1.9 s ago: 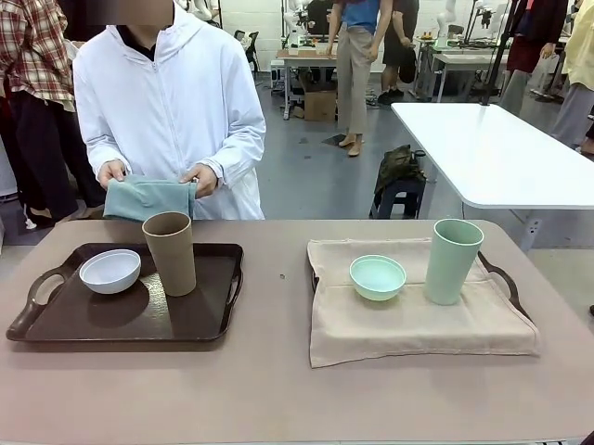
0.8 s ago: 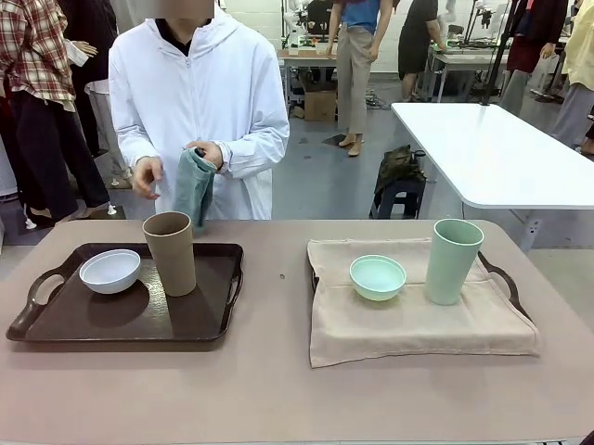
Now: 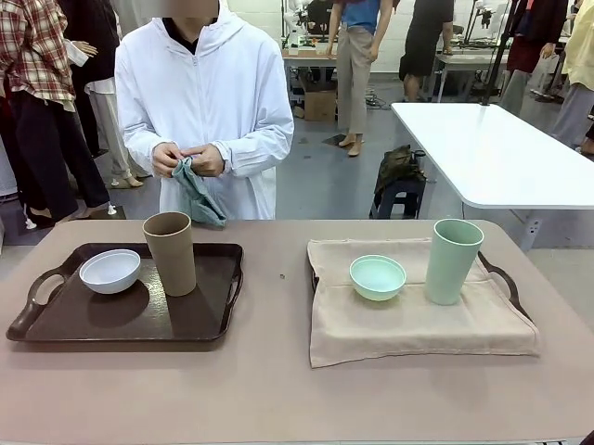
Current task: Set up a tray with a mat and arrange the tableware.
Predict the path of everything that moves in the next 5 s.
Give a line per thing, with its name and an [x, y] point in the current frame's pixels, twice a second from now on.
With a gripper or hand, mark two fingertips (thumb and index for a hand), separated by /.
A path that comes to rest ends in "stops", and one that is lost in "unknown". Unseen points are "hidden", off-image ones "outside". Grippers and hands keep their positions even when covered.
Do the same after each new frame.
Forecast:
teal cloth mat: [197, 194] [196, 189] [192, 188] [187, 184] [184, 176] [183, 174] [174, 177] [165, 186] [170, 174] [179, 169] [188, 163]
hand on the left: [181, 157]/[177, 164] [178, 158]/[174, 165] [146, 159]/[140, 166] [119, 158]/[113, 165] [103, 155]/[99, 163] [102, 155]/[98, 162] [95, 150]/[89, 157] [97, 142]/[94, 149] [122, 108]/[120, 116] [139, 117]/[135, 124] [156, 126]/[150, 132]
hand on the right: [181, 153]/[190, 161] [190, 149]/[193, 158] [224, 153]/[230, 160] [251, 154]/[258, 161] [264, 153]/[268, 160] [261, 153]/[265, 159] [255, 163]/[259, 170] [242, 186]/[250, 193] [231, 194]/[233, 204] [210, 156]/[216, 164] [190, 119]/[198, 125]
robot's left gripper: outside outside outside [5, 122]/outside [19, 143]/outside [17, 138]/outside [46, 160]/outside [66, 184]/[9, 191] [67, 186]/[10, 193] [66, 195]/[11, 204] [74, 215]/[23, 223]
robot's right gripper: outside outside [478, 167]/[461, 150] [372, 197]/[349, 200] [351, 203]/[327, 207] [353, 201]/[329, 205] [296, 203]/[279, 217] [245, 229]/[240, 253] [243, 229]/[238, 253] [230, 226]/[227, 252] [210, 245]/[207, 272]

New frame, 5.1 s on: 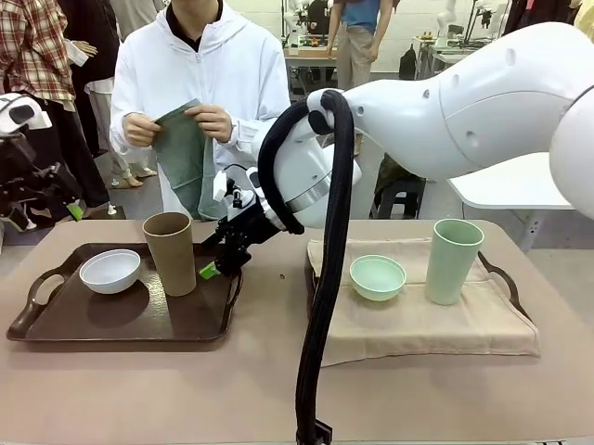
white bowl: [110, 272] [110, 272] [110, 272] [110, 272] [110, 272] [110, 272] [110, 272] [110, 272] [112, 271] [86, 244] [56, 194]
tall brown cup: [171, 253] [171, 253] [171, 253] [171, 253] [171, 253] [170, 253] [169, 252] [171, 251] [170, 248] [158, 199] [152, 158]
teal cloth mat: [189, 162] [166, 168] [160, 170] [170, 169] [173, 170] [173, 172] [175, 172] [173, 177] [183, 180] [177, 182] [175, 166]
hand on the left: [160, 128]/[153, 133] [145, 112]/[144, 120] [147, 108]/[147, 116] [160, 117]/[156, 123] [164, 123]/[159, 129] [162, 127]/[156, 134] [150, 128]/[146, 136] [173, 134]/[162, 145] [167, 137]/[162, 146] [119, 129]/[117, 137] [73, 101]/[84, 113]
hand on the right: [186, 111]/[195, 117] [190, 119]/[197, 127] [180, 119]/[180, 127] [167, 119]/[163, 127] [168, 126]/[164, 133] [177, 132]/[173, 139] [197, 135]/[191, 144] [185, 134]/[180, 143] [186, 140]/[183, 146] [232, 136]/[227, 143] [248, 110]/[242, 118]
robot's left gripper: [77, 218]/[27, 226] [89, 236]/[42, 243] [91, 240]/[45, 246] [104, 242]/[61, 244] [105, 254]/[63, 256] [103, 264]/[61, 266] [88, 277]/[88, 277] [92, 278]/[86, 279] [91, 275]/[89, 275] [62, 248]/[60, 248] [27, 194]/[24, 194]
robot's right gripper: [206, 247]/[204, 274] [193, 246]/[189, 273] [193, 244]/[188, 271] [193, 252]/[190, 279] [188, 252]/[185, 279] [177, 260]/[173, 286] [167, 272]/[166, 276] [170, 266]/[168, 279] [172, 258]/[169, 280] [161, 210]/[159, 233] [158, 171]/[154, 195]

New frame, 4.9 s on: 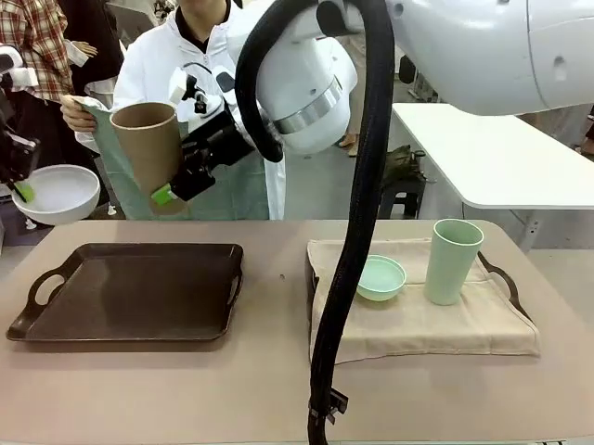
white bowl: [56, 195] [55, 192] [56, 193] [56, 193] [56, 193] [56, 193] [56, 193] [56, 193] [56, 193] [68, 216] [81, 239]
tall brown cup: [152, 157] [153, 161] [153, 160] [153, 160] [153, 160] [153, 160] [153, 160] [153, 160] [153, 160] [160, 190] [167, 220]
teal cloth mat: [178, 167] [164, 161] [144, 225] [121, 271] [122, 306] [127, 305] stops
hand on the left: [78, 104]/[90, 115] [51, 90]/[62, 103] [20, 203]/[23, 214] [0, 276]/[0, 286] [6, 274]/[0, 299] [50, 255]/[42, 268] [97, 232]/[88, 236] [145, 204]/[139, 210] outside outside outside
hand on the right: [249, 111]/[242, 119] [246, 105]/[239, 113] [239, 206]/[233, 213] [226, 261]/[216, 278] [225, 285]/[228, 296] [238, 258]/[241, 267] [250, 232]/[251, 238] [254, 209]/[251, 216] outside outside outside
robot's left gripper: [30, 200]/[27, 200] [27, 196]/[25, 196] [28, 197]/[26, 197] [28, 197]/[26, 197] [28, 197]/[26, 197] [28, 197]/[26, 197] [28, 197]/[26, 197] [28, 197]/[26, 197] [28, 197]/[26, 197] [37, 221]/[35, 221] [61, 252]/[58, 252]
robot's right gripper: [160, 175]/[156, 199] [161, 180]/[157, 204] [161, 178]/[157, 202] [161, 178]/[157, 202] [161, 178]/[157, 202] [161, 178]/[157, 202] [161, 178]/[157, 202] [161, 178]/[157, 202] [161, 178]/[157, 202] [163, 191]/[160, 216] [171, 243]/[170, 267]

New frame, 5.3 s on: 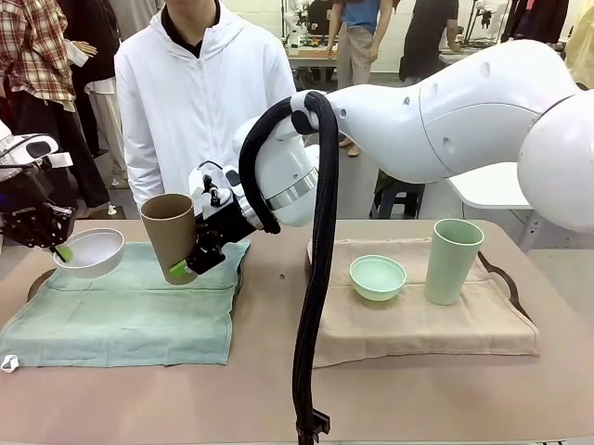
white bowl: [88, 253] [93, 256] [104, 266] [111, 273] [111, 277] stops
tall brown cup: [172, 238] [173, 242] [177, 253] [180, 259] stops
robot's left gripper: [67, 259]/[65, 259] [69, 260]/[67, 260] [84, 273]/[82, 273] [92, 277]/[90, 277] [106, 276]/[74, 280] [98, 273]/[72, 275] [81, 256]/[41, 258] [64, 237]/[22, 235] [57, 215]/[14, 209] [50, 197]/[6, 191] [52, 200]/[8, 194]
robot's right gripper: [173, 250]/[172, 273] [173, 251]/[172, 274] [180, 267]/[179, 289] [180, 272]/[179, 294] [181, 269]/[180, 294] [187, 264]/[186, 289] [236, 254]/[229, 275] [282, 228]/[257, 240] [308, 181]/[270, 193] [314, 177]/[274, 191] [314, 177]/[274, 191]

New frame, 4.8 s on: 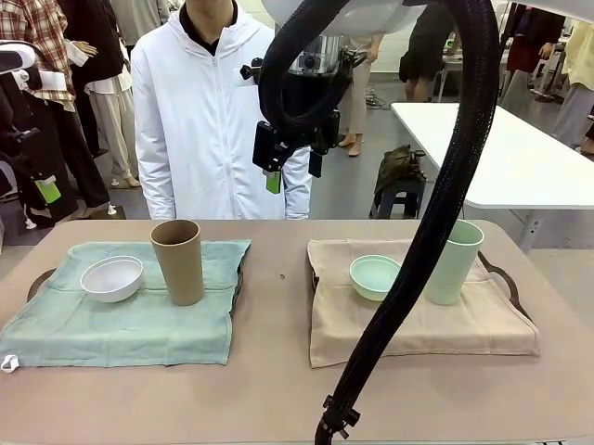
robot's left gripper: [52, 200]/[8, 194] [52, 200]/[8, 194] [52, 200]/[8, 194] [52, 200]/[8, 194] [24, 166]/outside outside outside outside outside outside outside
robot's right gripper: [314, 177]/[274, 191] [314, 176]/[274, 191] [314, 176]/[274, 191] [314, 176]/[274, 191] [397, 152]/[354, 154] [521, 140]/[484, 110] [555, 172]/[529, 134] [555, 161]/[529, 124] outside/[582, 137] outside outside

